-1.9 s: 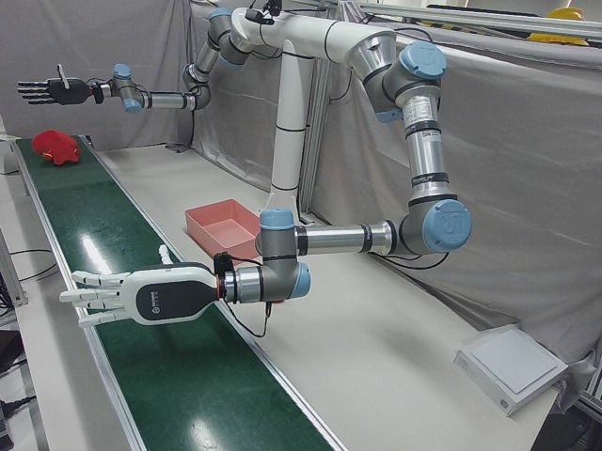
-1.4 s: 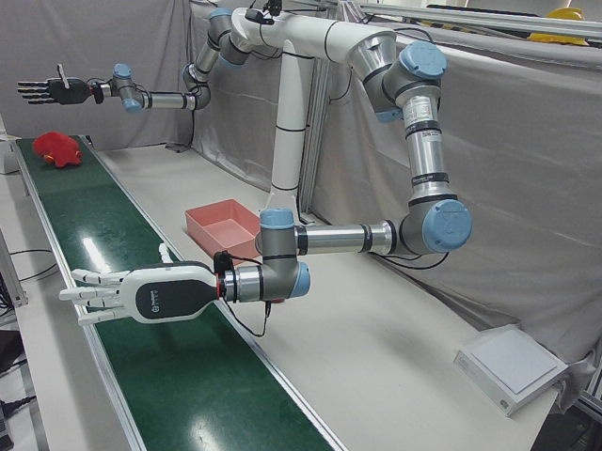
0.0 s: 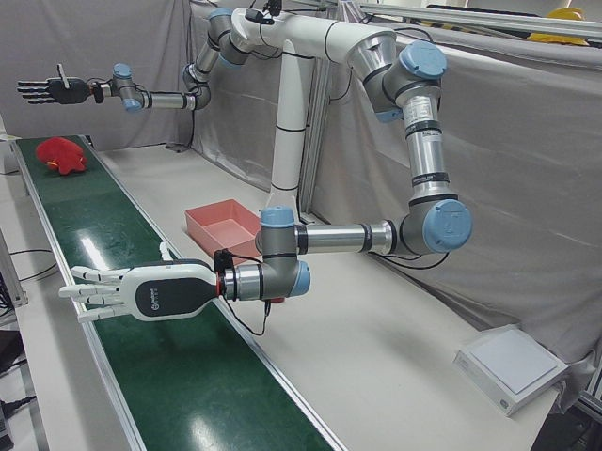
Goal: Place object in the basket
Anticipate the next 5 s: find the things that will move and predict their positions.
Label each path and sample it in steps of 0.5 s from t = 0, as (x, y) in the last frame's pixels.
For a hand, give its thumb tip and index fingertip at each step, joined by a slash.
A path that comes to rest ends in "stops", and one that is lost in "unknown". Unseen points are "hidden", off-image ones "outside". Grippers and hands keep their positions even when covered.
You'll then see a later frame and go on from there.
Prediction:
red plush octopus: (61, 155) (63, 157) (64, 160) (65, 162) (67, 165) (68, 167) (70, 170) (72, 172) (73, 175) (75, 178) (77, 181)
right robot hand: (163, 243)/(71, 271) (163, 241)/(71, 266) (163, 239)/(72, 262) (164, 237)/(74, 259) (166, 239)/(77, 261) (167, 240)/(79, 264) (167, 239)/(79, 264) (167, 238)/(78, 263) (167, 235)/(78, 260) (169, 230)/(77, 255) (171, 225)/(76, 250)

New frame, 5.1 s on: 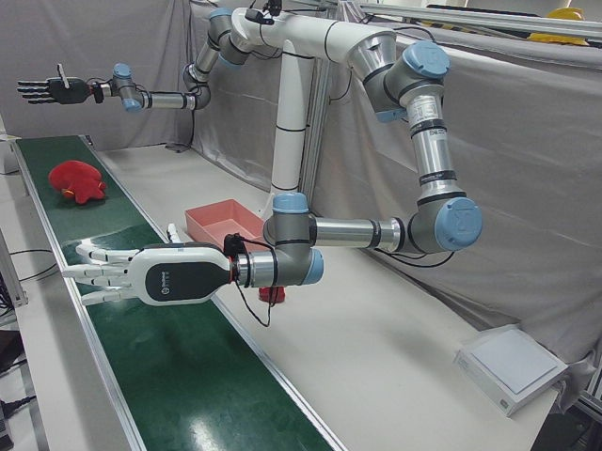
red plush octopus: (77, 181) (79, 184) (81, 187) (83, 191) (85, 194) (87, 197) (89, 201) (91, 204) (93, 208) (95, 211) (97, 215)
right robot hand: (171, 225)/(76, 249) (172, 228)/(79, 249) (185, 225)/(97, 243) (203, 220)/(121, 236) (221, 215)/(144, 228) (229, 212)/(156, 225) (230, 211)/(158, 225) (232, 210)/(161, 225) (223, 214)/(151, 230) (205, 222)/(128, 241) (186, 231)/(106, 252)

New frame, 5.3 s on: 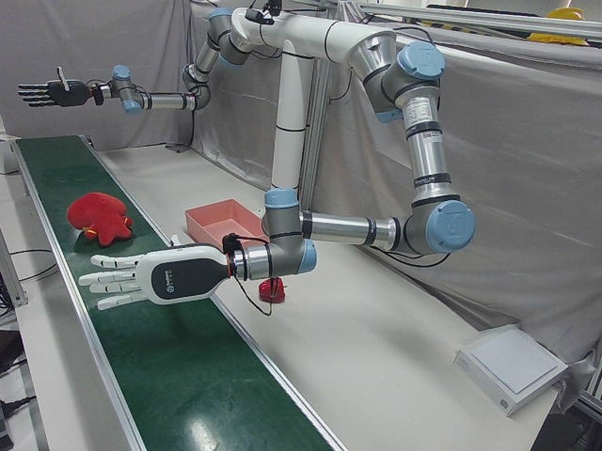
red plush octopus: (99, 217) (101, 221) (104, 225) (107, 230) (110, 234) (113, 239) (116, 244) (119, 249) (122, 254) (125, 260) (129, 265)
right robot hand: (174, 236)/(91, 259) (171, 232)/(88, 257) (169, 228)/(86, 255) (170, 230)/(86, 256) (170, 231)/(86, 257) (171, 232)/(87, 259) (172, 233)/(89, 261) (173, 235)/(90, 263) (170, 239)/(89, 263) (166, 243)/(88, 263) (163, 247)/(87, 263)

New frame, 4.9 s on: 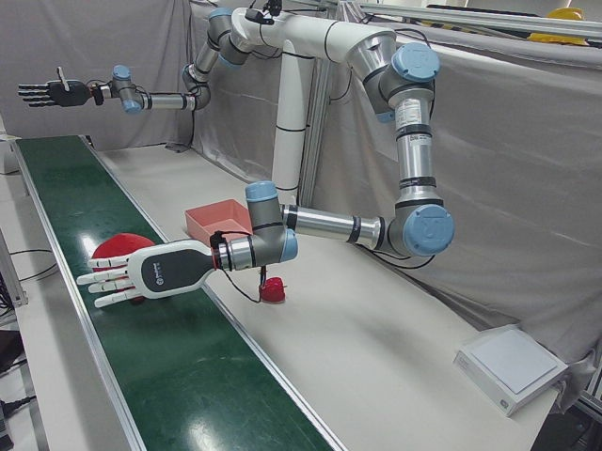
red plush octopus: (128, 264) (133, 270) (138, 275) (150, 270) (164, 261) (180, 245) (198, 224) (214, 207) (220, 207) (222, 222) (223, 230)
right robot hand: (164, 247)/(87, 263) (156, 249)/(87, 262) (147, 251)/(92, 263) (150, 246)/(103, 258) (160, 237)/(117, 250) (175, 223)/(137, 234) (193, 206)/(161, 214) (209, 191)/(182, 198) (216, 185)/(190, 191) (215, 173)/(185, 181) (214, 166)/(182, 175)

